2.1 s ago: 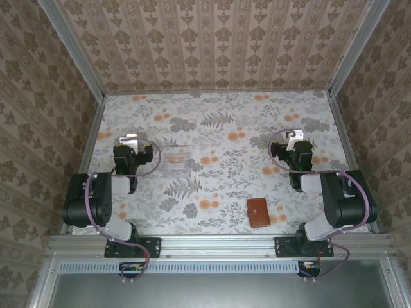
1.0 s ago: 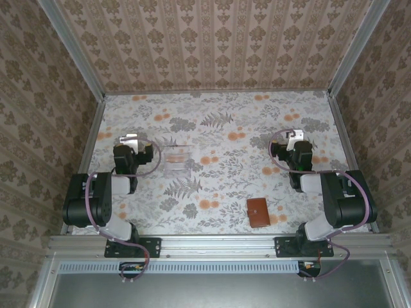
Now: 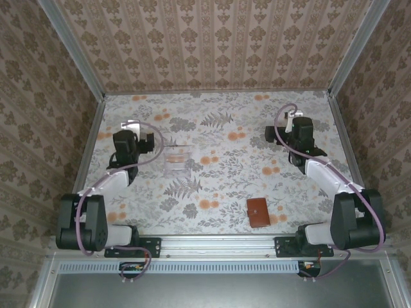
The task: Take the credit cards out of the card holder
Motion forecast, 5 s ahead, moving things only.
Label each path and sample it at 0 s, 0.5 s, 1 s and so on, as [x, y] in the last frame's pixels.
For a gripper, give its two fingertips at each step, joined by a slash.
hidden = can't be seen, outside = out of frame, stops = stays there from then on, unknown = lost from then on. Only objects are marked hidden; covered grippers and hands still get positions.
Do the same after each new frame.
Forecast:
clear acrylic card stand: [177, 161] [177, 161] [177, 161] [179, 161] [187, 156] [209, 148] [220, 148] stops
robot's left gripper: [124, 134]/[147, 134] [143, 145]/[156, 142] [159, 150]/[166, 149] [166, 153]/[168, 153] [173, 146]/[173, 146] [204, 137]/[204, 137] [207, 137]/[208, 137] [202, 139]/[206, 139] [193, 135]/[200, 135] [175, 143]/[188, 142] [170, 145]/[184, 144]
robot's right gripper: [270, 128]/[292, 129] [260, 140]/[280, 142] [257, 144]/[277, 145] [257, 144]/[278, 145] [260, 142]/[281, 143] [262, 140]/[284, 141] [262, 139]/[283, 140] [261, 141]/[282, 142] [253, 153]/[273, 152] [248, 192]/[269, 191] [245, 210]/[269, 208]

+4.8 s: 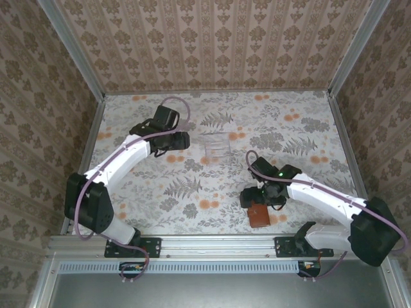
brown leather card holder: [258, 212] [258, 212] [247, 201] [231, 192] [224, 188] stops
robot's left gripper: [172, 143]/[185, 142] [169, 147]/[182, 145] [163, 149]/[176, 147] [164, 153]/[176, 151] [174, 159]/[187, 156] [204, 172]/[215, 171] [214, 180]/[223, 180] [215, 186]/[225, 186] [217, 188]/[222, 188] stops
robot's right gripper: [246, 204]/[269, 202] [247, 216]/[268, 213] [238, 202]/[254, 202] [217, 190]/[233, 190] [218, 184]/[238, 184] [230, 183]/[243, 187] [238, 179]/[247, 185] [236, 181]/[245, 186] [233, 183]/[241, 188] [228, 185]/[234, 189] [229, 188]/[231, 188]

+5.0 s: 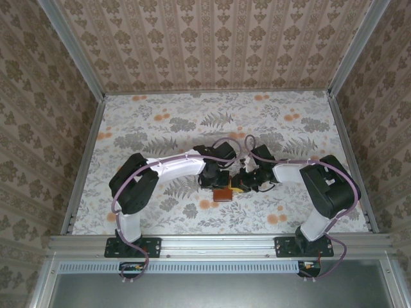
brown leather card holder: [223, 189] [225, 188] [228, 188] [230, 189] [232, 189] [232, 189] [232, 189] [232, 188] [230, 187] [223, 184] [220, 183]
black credit card: hidden hidden hidden hidden hidden hidden hidden hidden [229, 187] [220, 184] [216, 184]
robot's left gripper: [219, 188]/[220, 188] [210, 186]/[211, 186] [204, 187]/[208, 186] [208, 189]/[212, 189] [211, 191]/[212, 191] [213, 191]/[213, 191] [211, 190]/[211, 190] [210, 190]/[211, 190] [209, 189]/[209, 189] [197, 184]/[198, 184] [183, 181]/[187, 180]
robot's right gripper: [229, 188]/[231, 189] [231, 188]/[232, 188] [234, 187]/[235, 188] [236, 187]/[240, 188] [235, 186]/[246, 187] [223, 187]/[245, 184] [222, 188]/[243, 184] [225, 187]/[245, 183] [235, 181]/[249, 178] [239, 180]/[240, 180] [233, 179]/[235, 179]

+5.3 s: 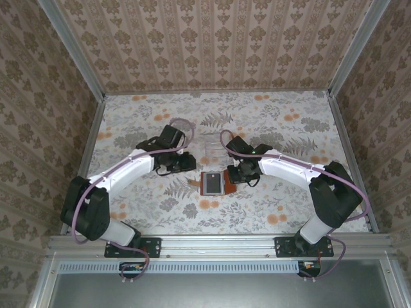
robot's left gripper: [188, 168]/[194, 167] [200, 178]/[204, 177] [204, 180]/[205, 180] [203, 181]/[205, 180] [202, 179]/[207, 178] [203, 185]/[210, 183] stops
robot's right gripper: [233, 180]/[237, 179] [235, 180]/[248, 177] [239, 183]/[255, 179] [240, 184]/[256, 180] [231, 176]/[244, 174] [218, 178]/[225, 179] [215, 181]/[222, 182] [214, 182]/[220, 183] [218, 182]/[225, 183] [218, 181]/[225, 182] [215, 180]/[223, 181]

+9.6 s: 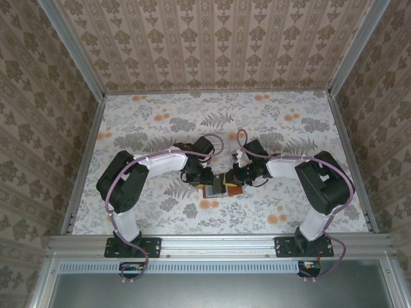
black credit card: [219, 184] [229, 185] [229, 184] [228, 184] [232, 162] [224, 150] [220, 151] [219, 155] [219, 159] stops
robot's left gripper: [204, 185]/[210, 185] [204, 185]/[210, 185] [204, 185]/[210, 185] [205, 185]/[211, 185] [202, 177]/[208, 176] [187, 167]/[193, 165] [177, 168]/[183, 165] [174, 168]/[181, 166] [174, 170]/[180, 167] stops
robot's right gripper: [224, 183]/[225, 183] [236, 183]/[236, 183] [231, 182]/[233, 182] [231, 182]/[232, 182] [235, 163]/[236, 163] [229, 150]/[229, 150] [220, 148]/[220, 147] [221, 154]/[221, 153] [221, 159]/[221, 158] [220, 159]/[220, 157] [219, 155]/[219, 153]

